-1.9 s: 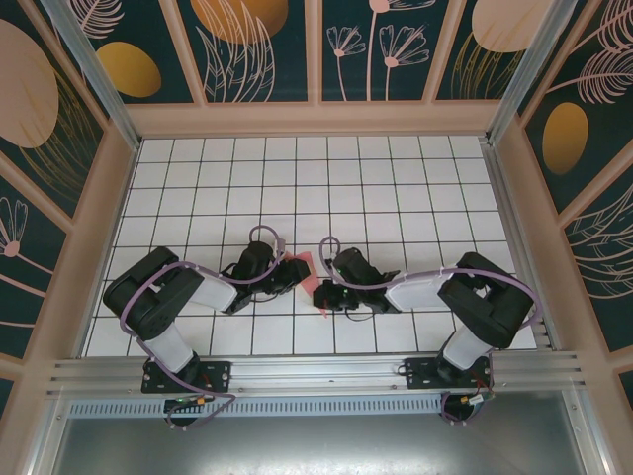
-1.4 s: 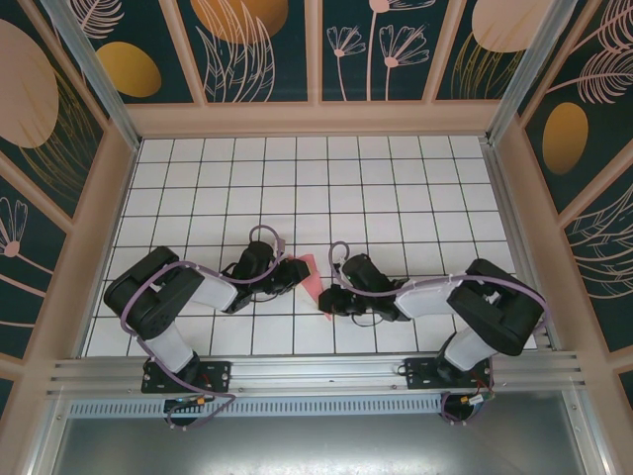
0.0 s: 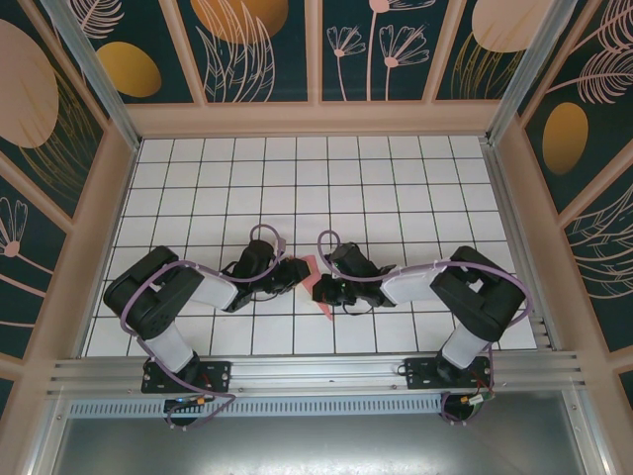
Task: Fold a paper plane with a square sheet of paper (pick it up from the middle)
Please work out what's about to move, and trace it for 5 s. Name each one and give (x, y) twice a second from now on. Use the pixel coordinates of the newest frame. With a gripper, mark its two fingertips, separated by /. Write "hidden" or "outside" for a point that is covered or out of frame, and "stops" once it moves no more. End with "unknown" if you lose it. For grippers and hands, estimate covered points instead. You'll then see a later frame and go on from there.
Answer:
robot's left gripper: (306, 276)/(311, 272) (303, 269)/(314, 263) (303, 272)/(312, 266) (292, 259)/(301, 252) (277, 237)/(286, 231) (308, 260)/(315, 256) (308, 271)/(313, 267) (308, 270)/(311, 268) (308, 270)/(311, 268) (308, 270)/(311, 267) (303, 258)/(311, 253)
robot's right gripper: (314, 296)/(315, 296) (312, 296)/(312, 297) (312, 297)/(312, 297) (312, 297)/(313, 297) (311, 296)/(312, 297) (311, 296)/(311, 296) (311, 297)/(312, 297) (317, 314)/(318, 314) (320, 318)/(321, 318) (333, 325)/(334, 325) (346, 297)/(350, 298)

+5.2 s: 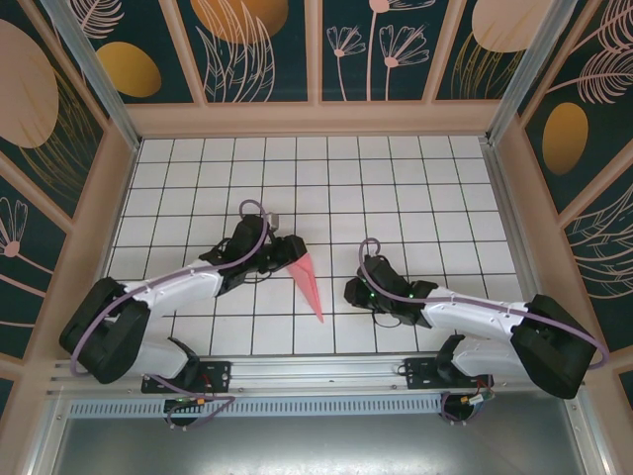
pink folded paper plane: (306, 279) (306, 279) (306, 279) (306, 279) (305, 280) (302, 281) (302, 281) (301, 282) (301, 282) (302, 276) (322, 243)
robot's left gripper: (295, 254)/(305, 248) (274, 262)/(289, 253) (273, 268)/(293, 259) (281, 275)/(307, 266) (281, 278)/(289, 274) (281, 277)/(284, 275) (282, 276)/(284, 275) (281, 279)/(282, 279) (281, 279)/(282, 279) (280, 276)/(284, 273) (256, 269)/(266, 263)
robot's right gripper: (349, 290)/(356, 291) (352, 277)/(363, 281) (351, 272)/(361, 276) (347, 275)/(356, 279) (327, 275)/(337, 277) (305, 276)/(318, 277) (298, 287)/(311, 286) (299, 284)/(315, 283) (297, 292)/(312, 288) (305, 290)/(306, 290) (324, 248)/(325, 248)

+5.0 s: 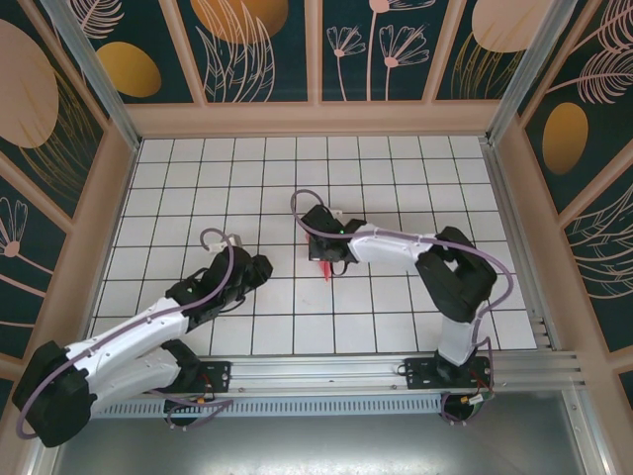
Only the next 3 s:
robot's left gripper: (256, 269)/(267, 263) (243, 273)/(254, 266) (226, 269)/(241, 261) (168, 250)/(202, 230) (153, 239)/(187, 224) (164, 224)/(200, 215) (161, 224)/(196, 215)
robot's right gripper: (324, 248)/(325, 248) (325, 249)/(332, 249) (320, 243)/(339, 243) (394, 211)/(425, 221) (439, 232)/(468, 241) (427, 219)/(455, 222) (425, 215)/(458, 219)

